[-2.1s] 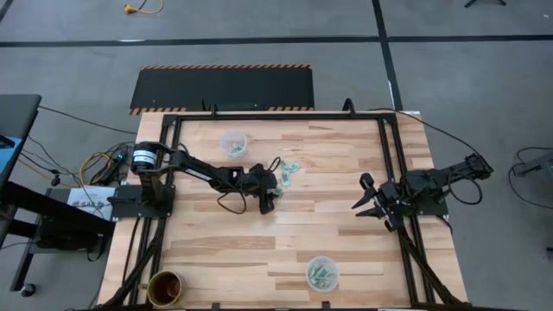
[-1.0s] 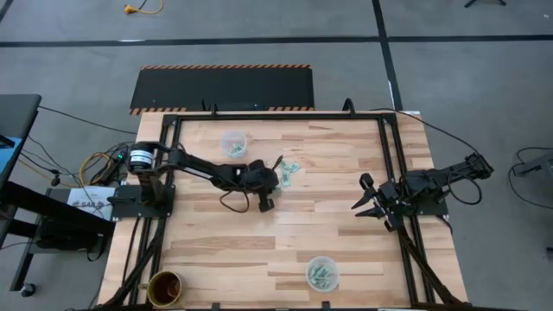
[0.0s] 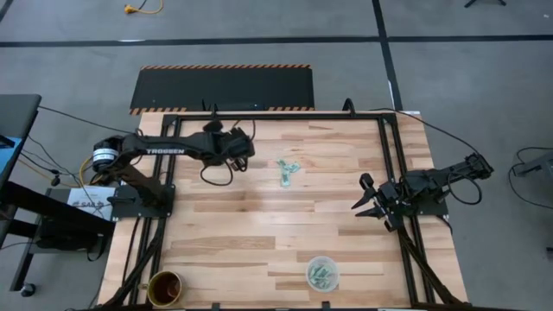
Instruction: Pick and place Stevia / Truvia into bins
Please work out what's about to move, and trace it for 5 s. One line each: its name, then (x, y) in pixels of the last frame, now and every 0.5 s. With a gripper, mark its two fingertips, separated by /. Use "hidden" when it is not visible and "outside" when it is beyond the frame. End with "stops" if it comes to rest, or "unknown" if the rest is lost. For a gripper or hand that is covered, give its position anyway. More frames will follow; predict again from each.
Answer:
robot's left gripper: (232, 139)/(232, 139) (233, 133)/(235, 135) (266, 143)/(269, 150) (284, 173)/(285, 180) (284, 179)/(285, 186) (284, 180)/(285, 188) (286, 188)/(286, 189) (284, 159)/(284, 159) (247, 141)/(247, 141) (234, 141)/(235, 143) (248, 139)/(252, 144)

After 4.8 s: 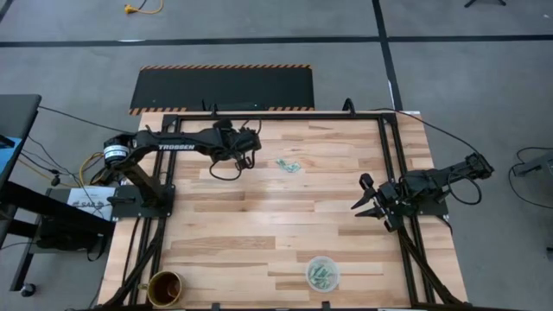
robot's left gripper: (237, 138)/(239, 143) (281, 140)/(284, 147) (287, 155)/(290, 161) (282, 157)/(285, 163) (280, 159)/(283, 164) (279, 164)/(279, 164) (277, 140)/(277, 140) (239, 130)/(239, 130) (230, 128)/(230, 128) (228, 127)/(232, 130) (266, 129)/(269, 133)

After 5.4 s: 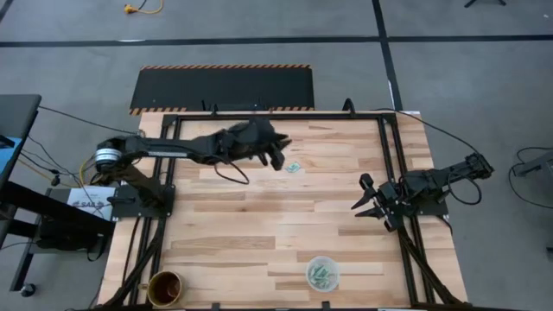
robot's left gripper: (286, 135)/(289, 139) (297, 159)/(299, 163) (295, 167)/(299, 174) (289, 167)/(293, 174) (286, 171)/(288, 175) (287, 177)/(288, 177) (291, 168)/(291, 168) (256, 141)/(256, 141) (237, 143)/(237, 143) (231, 140)/(231, 140) (232, 139)/(234, 142)

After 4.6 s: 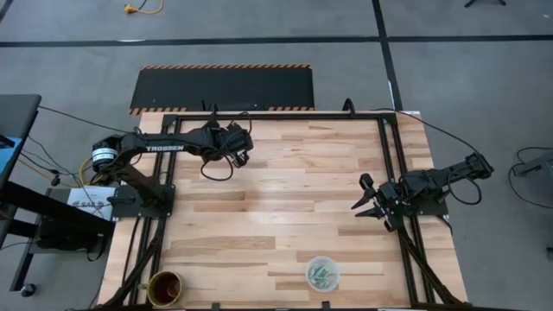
robot's left gripper: (231, 140)/(231, 140) (231, 139)/(235, 143) (251, 124)/(257, 131) (224, 126)/(226, 136) (191, 138)/(193, 145) (202, 148)/(204, 154) (213, 162)/(215, 168) (216, 165)/(218, 172) stops

